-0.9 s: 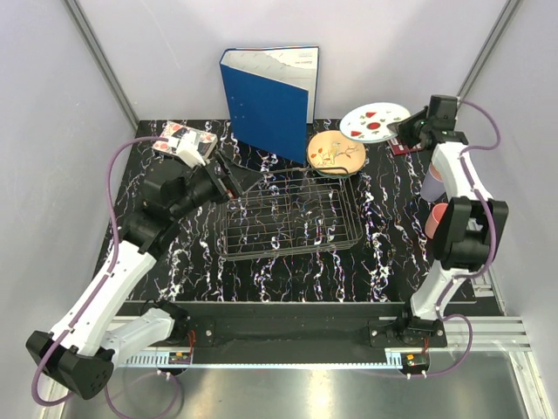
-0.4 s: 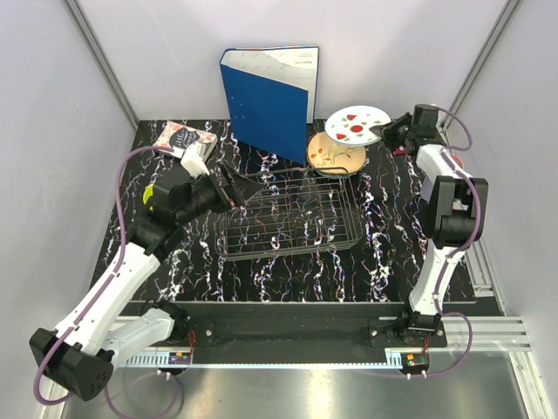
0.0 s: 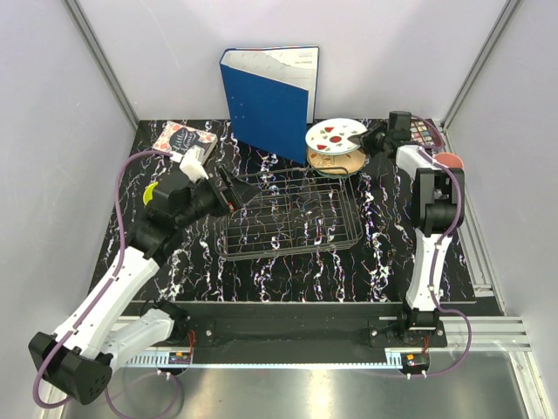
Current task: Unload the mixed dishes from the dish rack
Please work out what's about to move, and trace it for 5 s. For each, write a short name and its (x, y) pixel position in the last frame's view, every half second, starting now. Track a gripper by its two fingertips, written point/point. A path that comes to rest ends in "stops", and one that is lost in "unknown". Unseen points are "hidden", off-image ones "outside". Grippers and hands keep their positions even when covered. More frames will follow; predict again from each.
white plate with watermelon pattern: (337, 136) (333, 140) (333, 141) (334, 146) (336, 149) (339, 149) (341, 148) (344, 148) (346, 154) stops
robot's left gripper: (239, 197)/(259, 189) (237, 198)/(258, 191) (236, 198)/(257, 190) (238, 201)/(259, 192) (238, 202)/(259, 193) (239, 203)/(260, 194) (240, 204)/(261, 195) (242, 206)/(263, 197) (244, 208)/(265, 199) stops
robot's right gripper: (351, 141)/(351, 142) (346, 144)/(347, 145) (346, 146)/(347, 147) (347, 142)/(351, 151) (348, 146)/(356, 162) (355, 138)/(366, 154) (362, 156)/(366, 160) (365, 156)/(365, 156) (367, 167)/(377, 176) (370, 168)/(384, 179) (371, 169)/(376, 173)

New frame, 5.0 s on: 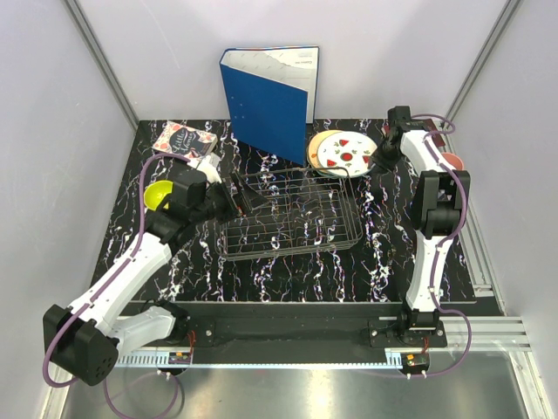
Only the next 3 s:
robot's left gripper: (246, 210)/(266, 200) (246, 210)/(266, 200) (246, 211)/(267, 201) (247, 212)/(268, 202) (246, 211)/(268, 202) (234, 208)/(260, 203) (234, 213)/(265, 216)
robot's right gripper: (371, 169)/(375, 173) (372, 168)/(372, 168) (363, 163)/(363, 163) (356, 160)/(364, 168) (360, 150)/(374, 163) (326, 148)/(348, 153) (333, 204)/(357, 205)

